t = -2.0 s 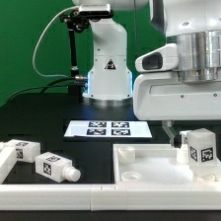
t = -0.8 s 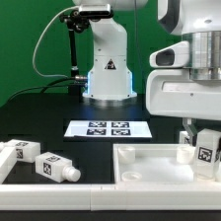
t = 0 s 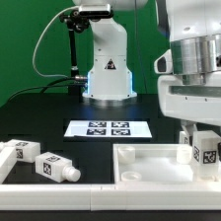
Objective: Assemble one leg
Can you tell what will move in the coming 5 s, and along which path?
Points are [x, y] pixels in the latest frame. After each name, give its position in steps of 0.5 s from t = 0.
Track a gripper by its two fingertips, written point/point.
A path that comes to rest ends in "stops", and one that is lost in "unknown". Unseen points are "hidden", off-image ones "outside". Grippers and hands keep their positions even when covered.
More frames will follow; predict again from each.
gripper: [200, 147]/outside [188, 148]/outside [190, 149]/outside [201, 148]/[219, 150] [202, 148]/[215, 152] [190, 148]/[219, 153] [181, 149]/outside [186, 149]/outside [196, 148]/[216, 150] [202, 147]/[212, 152] [200, 146]/[218, 154]

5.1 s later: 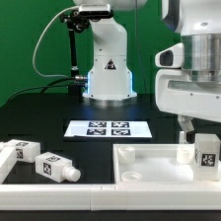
white table leg with tags: [207, 158] [207, 158] [204, 158] [202, 158] [205, 158] stops
gripper: [198, 145]/outside [195, 143]/outside [183, 149]/[219, 149] [192, 148]/[212, 150] [199, 146]/[212, 151] [201, 144]/[212, 152] [191, 145]/outside [187, 149]/outside [199, 150]/[218, 151] [199, 149]/[215, 153] [206, 148]/[212, 154]

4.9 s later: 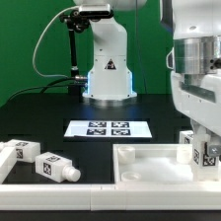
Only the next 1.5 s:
gripper: [204, 148]/[212, 154] [207, 148]/[209, 154] [205, 149]/[203, 154] [214, 139]/[212, 148]

